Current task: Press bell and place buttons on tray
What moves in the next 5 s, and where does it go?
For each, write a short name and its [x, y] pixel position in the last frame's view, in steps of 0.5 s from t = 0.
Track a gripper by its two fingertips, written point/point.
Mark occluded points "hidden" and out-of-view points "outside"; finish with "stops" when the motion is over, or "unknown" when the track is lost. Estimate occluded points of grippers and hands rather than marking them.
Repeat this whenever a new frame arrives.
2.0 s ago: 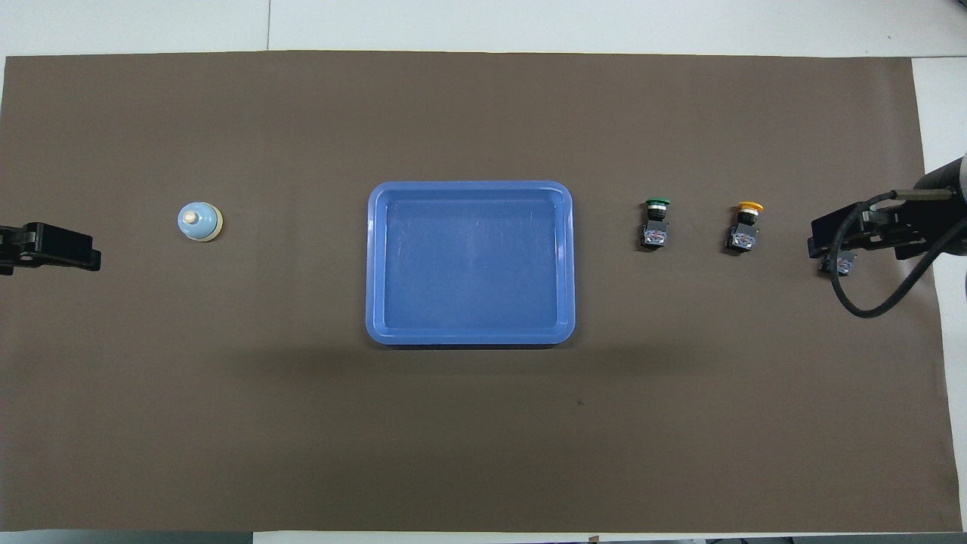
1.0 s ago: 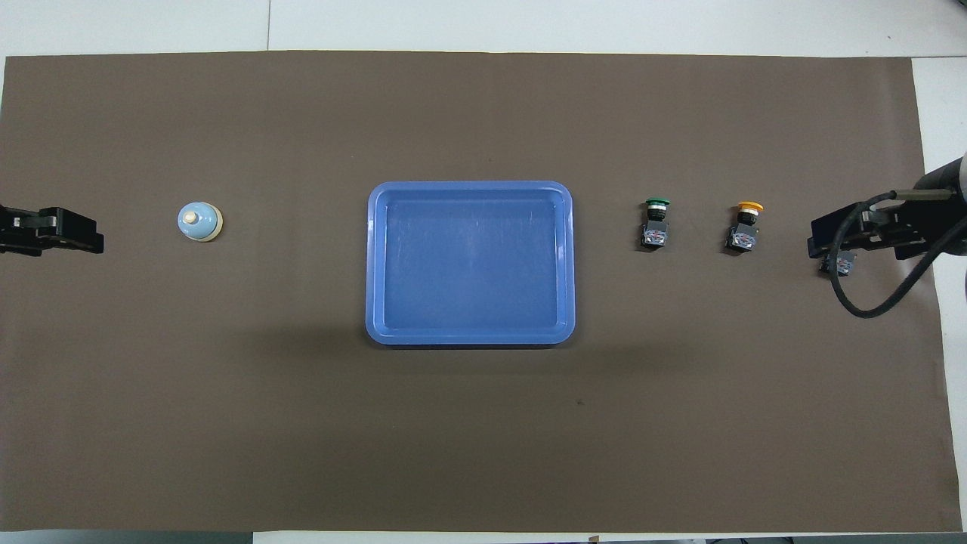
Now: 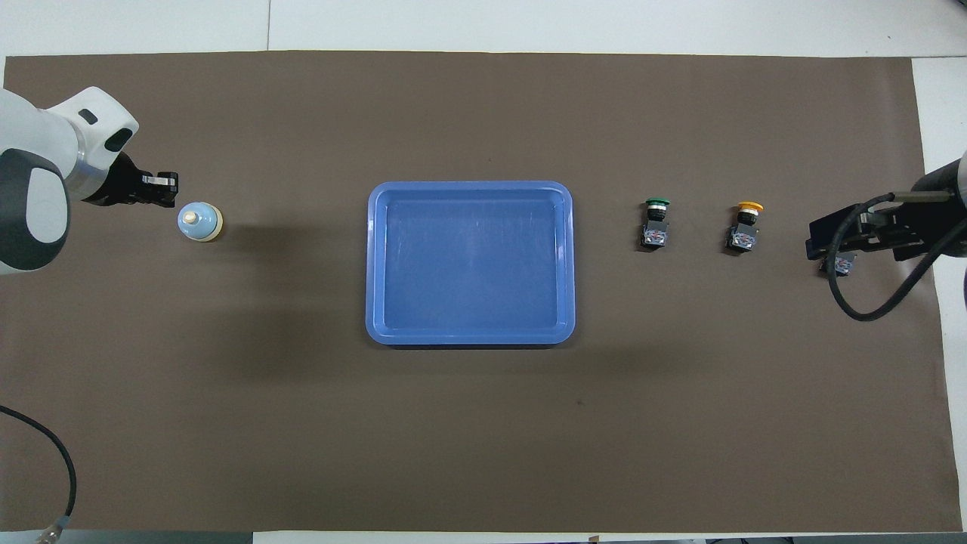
robot's left gripper: [163, 201]/[162, 201] [185, 213]/[184, 213] [184, 213]/[184, 213] [124, 216]/[83, 219] [62, 263]/outside [78, 255]/outside [81, 262]/outside [83, 273]/outside stops
robot's right gripper: [896, 251]/[813, 250] [893, 251]/[811, 250] [900, 251]/[817, 249] [897, 248]/[814, 246] [845, 233]/[770, 229] [743, 215]/[682, 209] [701, 224]/[646, 219] [690, 226]/[638, 222] [681, 234]/[633, 232] [666, 234]/[644, 233] [656, 216]/[631, 216]

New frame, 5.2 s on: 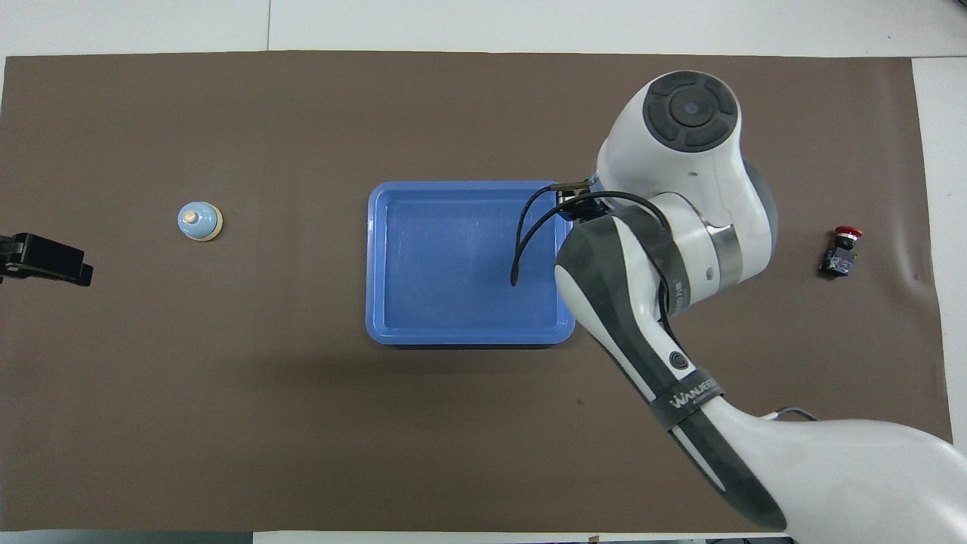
robot's right gripper: [612, 217]/[586, 218] [544, 249]/[520, 249] [537, 262]/[514, 264] [542, 263]/[510, 264] [616, 222]/[559, 215] [756, 202]/[695, 191] [797, 227]/[742, 211] [775, 240]/[723, 226] [753, 241]/[728, 234] [739, 228]/[716, 223] [662, 207]/[635, 204]

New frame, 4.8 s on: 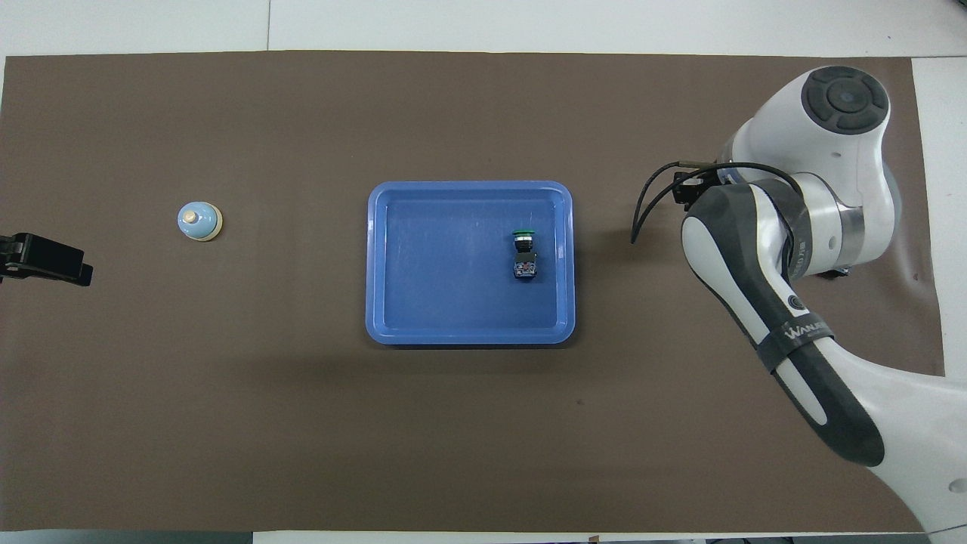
robot's right gripper: [713, 209]/[687, 206] [571, 233]/[545, 230] [491, 262]/[467, 259] [490, 265]/[467, 262] [498, 266]/[454, 262] [560, 229]/[504, 217] [761, 182]/[695, 167] [878, 206]/[816, 196] [870, 230]/[813, 219] [863, 246]/[809, 235] [846, 250]/[814, 243]

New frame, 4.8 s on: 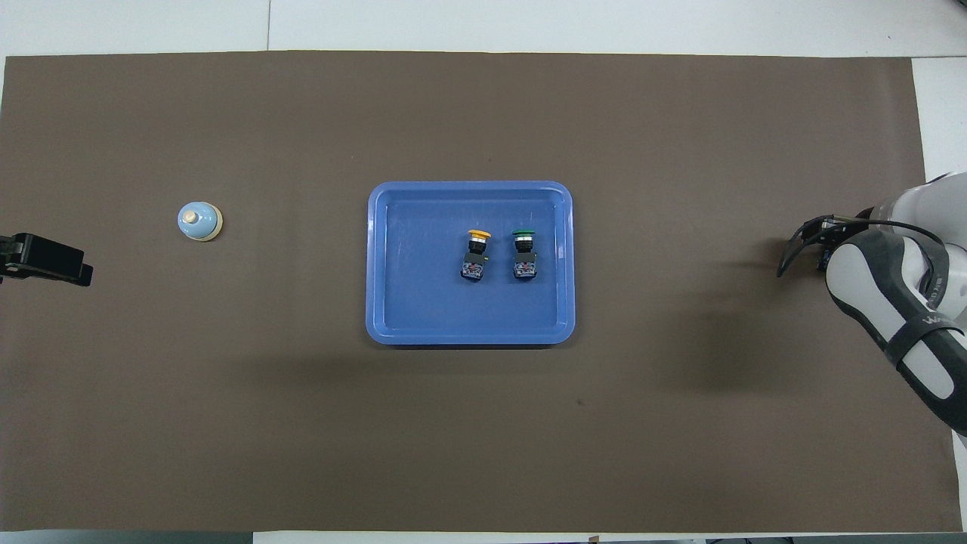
red push button: [842, 252] hidden hidden hidden hidden hidden hidden hidden [428, 293] stops
robot's right gripper: [855, 250]/[809, 241] [838, 249]/[814, 244] [813, 221]/[788, 218] [660, 210]/[634, 205] [500, 258]/[474, 254] [442, 285]/[419, 283] [441, 290]/[419, 289] [464, 281]/[413, 273] [590, 219]/[527, 201] [751, 172]/[678, 173] [868, 175]/[787, 176]

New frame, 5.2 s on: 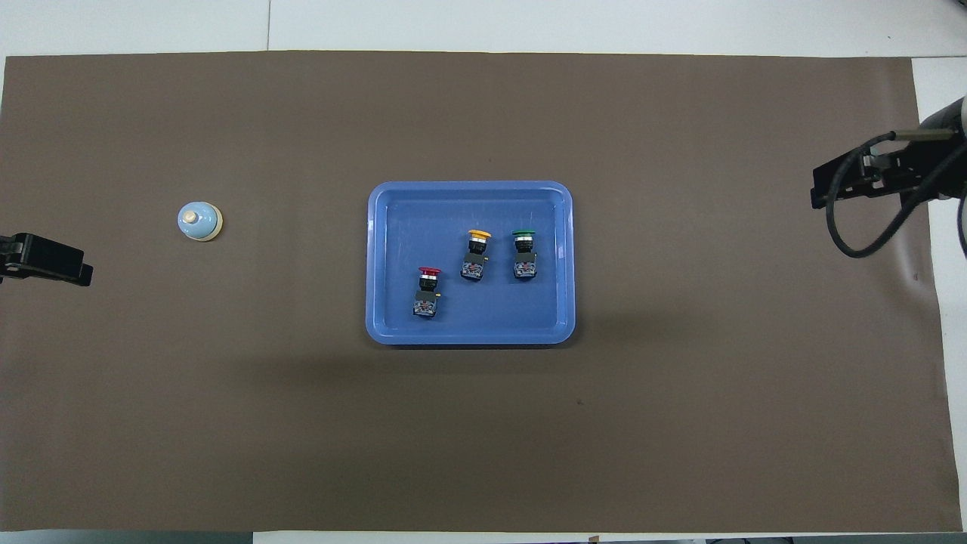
robot's left gripper: [77, 275]/outside [77, 275]/outside [78, 275]/outside [87, 258]/[60, 258] [150, 224]/[150, 224] [175, 223]/[175, 223] [185, 221]/[185, 221] [177, 223]/[177, 223] [96, 232]/[95, 232] [63, 268]/[45, 269] [86, 261]/[6, 266]
robot's right gripper: [903, 199]/[819, 199] [911, 244]/[825, 244] stops

